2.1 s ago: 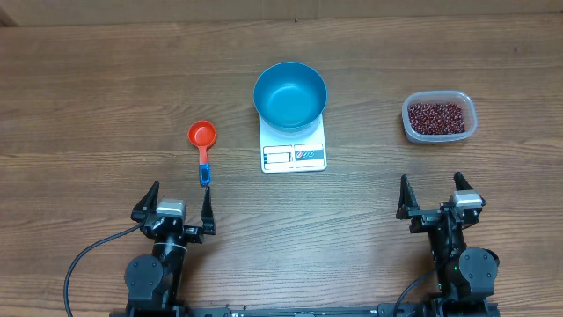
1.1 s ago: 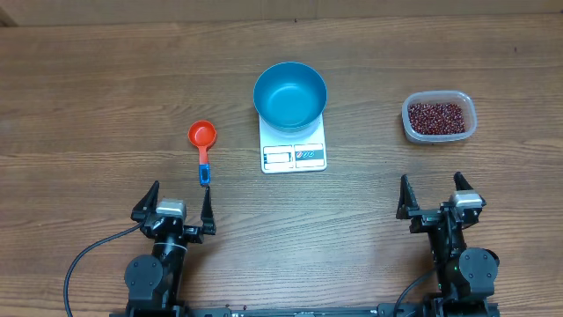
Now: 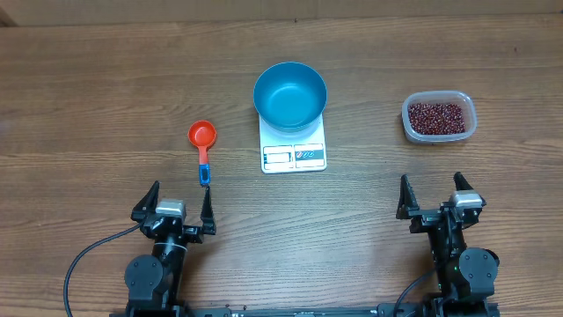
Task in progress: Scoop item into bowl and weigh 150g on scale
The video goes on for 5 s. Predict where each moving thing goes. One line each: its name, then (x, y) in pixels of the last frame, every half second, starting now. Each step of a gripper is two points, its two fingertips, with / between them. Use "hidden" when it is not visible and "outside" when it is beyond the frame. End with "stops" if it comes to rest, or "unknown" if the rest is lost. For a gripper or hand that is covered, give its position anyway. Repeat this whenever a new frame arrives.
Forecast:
robot's left gripper: (160, 183)/(207, 188) (158, 189)/(205, 193) (148, 193)/(199, 196) (147, 179)/(198, 182) (152, 176)/(202, 180) (158, 173)/(206, 177) (158, 170)/(206, 174) (157, 159)/(205, 164) (162, 157)/(209, 162) stops

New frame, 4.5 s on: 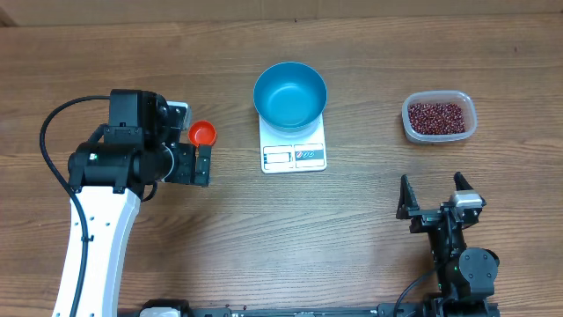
robot's left gripper: (162, 157)/(209, 162) (162, 157)/(209, 162) (168, 154)/(212, 158) (150, 152)/(194, 151) (148, 145)/(190, 143) (152, 129)/(193, 126) (158, 137)/(197, 133) (161, 138)/(199, 135) (161, 135)/(199, 132) (156, 135)/(194, 132) (162, 133)/(201, 133)

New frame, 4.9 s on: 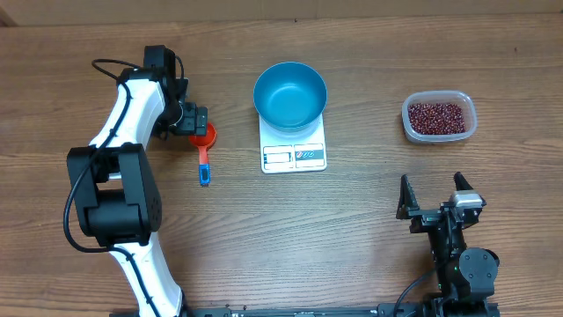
red scoop with blue handle tip: (202, 149) (202, 149) (202, 149) (200, 149) (198, 149) (197, 149) (199, 147) (200, 145) (194, 127) (192, 129) (193, 131)
robot's left gripper: (162, 131)/(201, 131) (163, 135)/(201, 135) (165, 135)/(200, 135) (174, 136)/(191, 137) (179, 136)/(185, 136) (175, 134)/(191, 136) (184, 135)/(184, 135) (184, 138)/(184, 138) (170, 116)/(170, 116) (167, 134)/(167, 134) (167, 141)/(168, 141)

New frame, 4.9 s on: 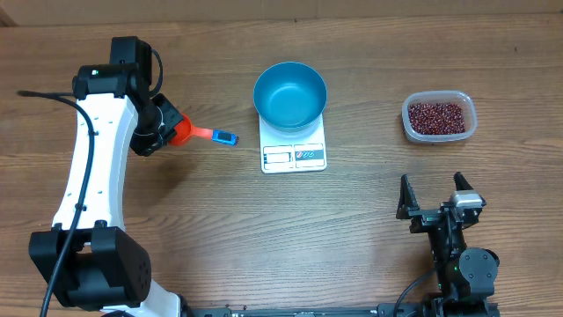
red scoop with blue handle tip: (193, 131) (193, 131) (193, 131) (203, 128) (208, 126) (233, 123) (254, 122) (267, 123) (278, 123) (294, 126) (310, 129)
robot's left gripper: (167, 140)/(168, 140) (167, 142)/(168, 141) (167, 142)/(167, 141) (182, 140)/(182, 140) (185, 140)/(185, 140) (204, 141)/(204, 140) (237, 136)/(237, 136) (244, 135)/(244, 135) (248, 134)/(248, 134) (270, 136)/(270, 136) (286, 138)/(287, 138)
robot's right gripper: (407, 177)/(455, 175) (407, 177)/(455, 175) (407, 177)/(455, 175) (407, 177)/(455, 175) (407, 177)/(455, 175) (407, 177)/(455, 175) (406, 175)/(455, 171) (404, 166)/(445, 164) (353, 129)/(366, 126) (332, 129)/(341, 136) (335, 127)/(342, 133)

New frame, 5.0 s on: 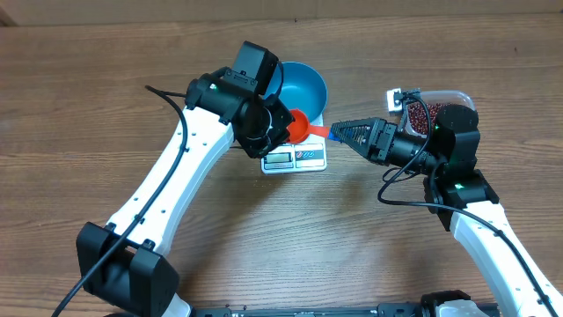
red scoop with blue handle tip: (310, 129) (317, 129) (319, 128) (318, 127) (321, 128) (323, 129) (324, 129) (326, 129) (330, 129) (360, 130) (391, 130)
robot's left gripper: (286, 138)/(286, 138) (293, 138)/(293, 138) (296, 136)/(296, 136) (294, 135)/(294, 134) (298, 138)/(299, 138) (299, 138)/(299, 138) (288, 146)/(307, 128) (278, 150)/(314, 121) (257, 142)/(302, 124) (245, 144)/(291, 129) (243, 143)/(289, 129)
robot's right gripper: (335, 128)/(342, 133) (337, 130)/(342, 135) (337, 132)/(341, 136) (337, 134)/(340, 135) (337, 134)/(339, 136) (338, 134)/(339, 135) (338, 135)/(338, 135) (339, 134)/(339, 134) (343, 137)/(343, 137) (355, 147)/(355, 147) (395, 136)/(395, 136)

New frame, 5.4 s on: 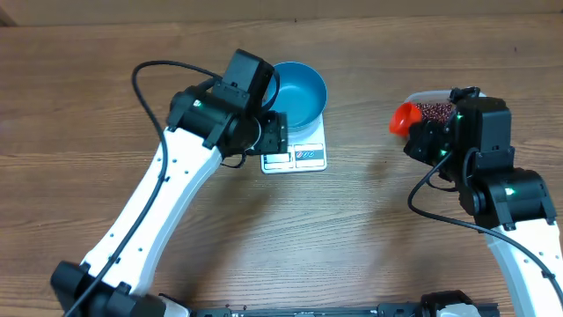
robot's left gripper: (246, 142)/(283, 139) (265, 144)/(266, 144) (258, 139)/(258, 139) (270, 140)/(270, 140) (281, 127)/(281, 127) (286, 145)/(287, 145) (291, 139)/(292, 139) (295, 139)/(295, 139) (298, 139)/(298, 140) (299, 145)/(299, 145) (301, 146)/(301, 147)

